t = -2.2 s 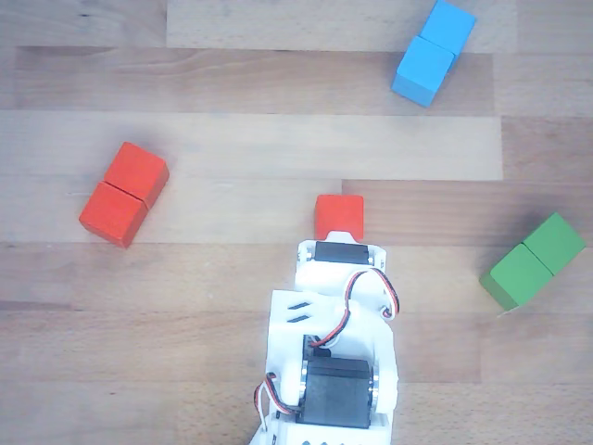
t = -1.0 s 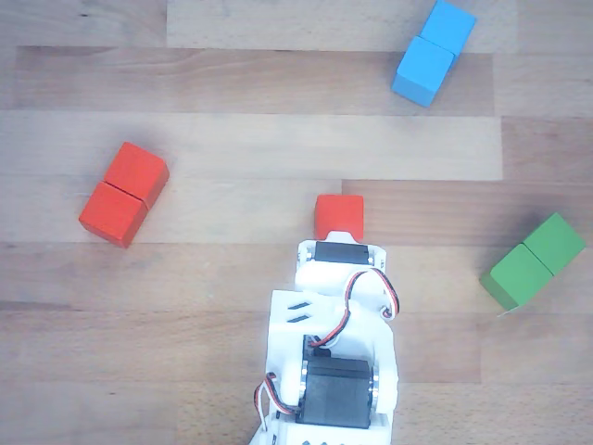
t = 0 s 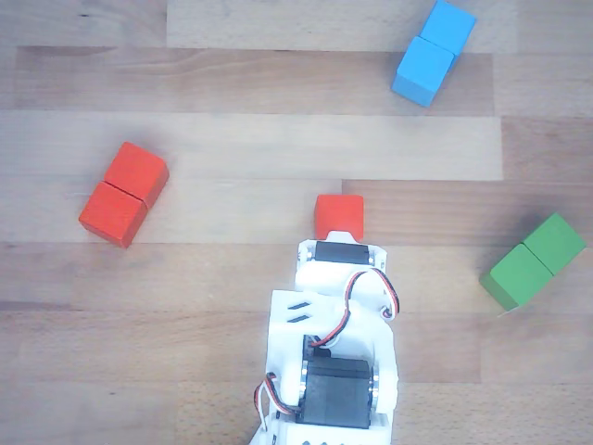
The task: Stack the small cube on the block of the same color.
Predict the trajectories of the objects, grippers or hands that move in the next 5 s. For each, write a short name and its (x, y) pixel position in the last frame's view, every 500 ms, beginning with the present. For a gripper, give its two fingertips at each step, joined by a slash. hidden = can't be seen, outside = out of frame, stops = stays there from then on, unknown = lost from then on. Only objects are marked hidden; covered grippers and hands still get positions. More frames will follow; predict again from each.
white robot gripper: (339, 241)/(338, 252) (344, 226)/(343, 237) (352, 184)/(351, 195) (331, 168)/(332, 181) (324, 177)/(325, 204) (330, 179)/(330, 219) (339, 178)/(337, 231) (346, 178)/(342, 241) stops

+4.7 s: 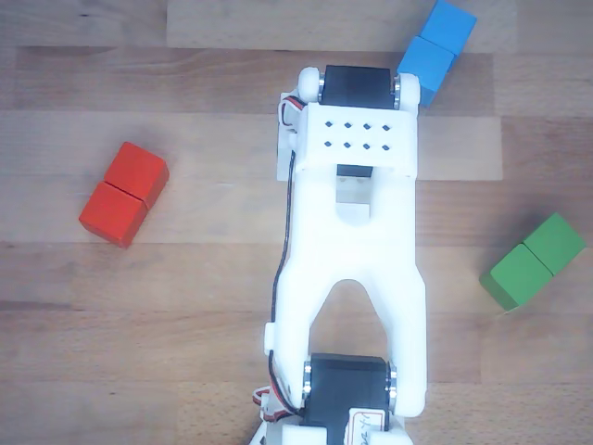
white robot gripper: (346, 178)/(342, 243) (346, 178)/(342, 243) (344, 190)/(340, 251) (342, 206)/(339, 253) (341, 212)/(338, 254) (342, 200)/(339, 243) (346, 153)/(344, 199) (259, 141)/(269, 185) (161, 153)/(182, 192) (120, 154)/(145, 190) (116, 154)/(141, 190)

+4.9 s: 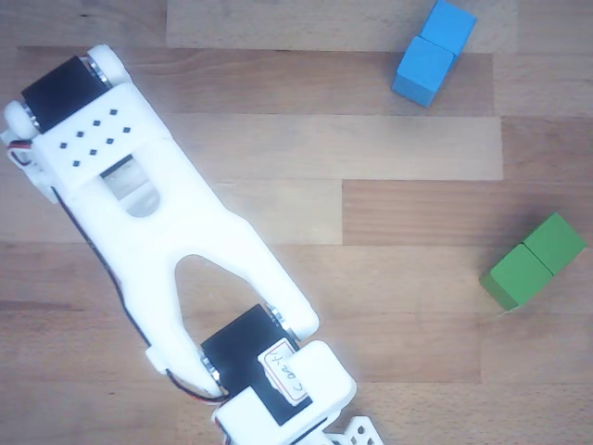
white robot gripper: (116, 153)/(141, 189) (116, 158)/(141, 193) (107, 143)/(141, 192) (102, 136)/(141, 192) (263, 91)/(277, 151) (392, 62)/(385, 123) (391, 93)/(384, 145) (360, 168)/(356, 197) (346, 215)/(344, 229) (344, 230)/(343, 242) (342, 236)/(341, 248)

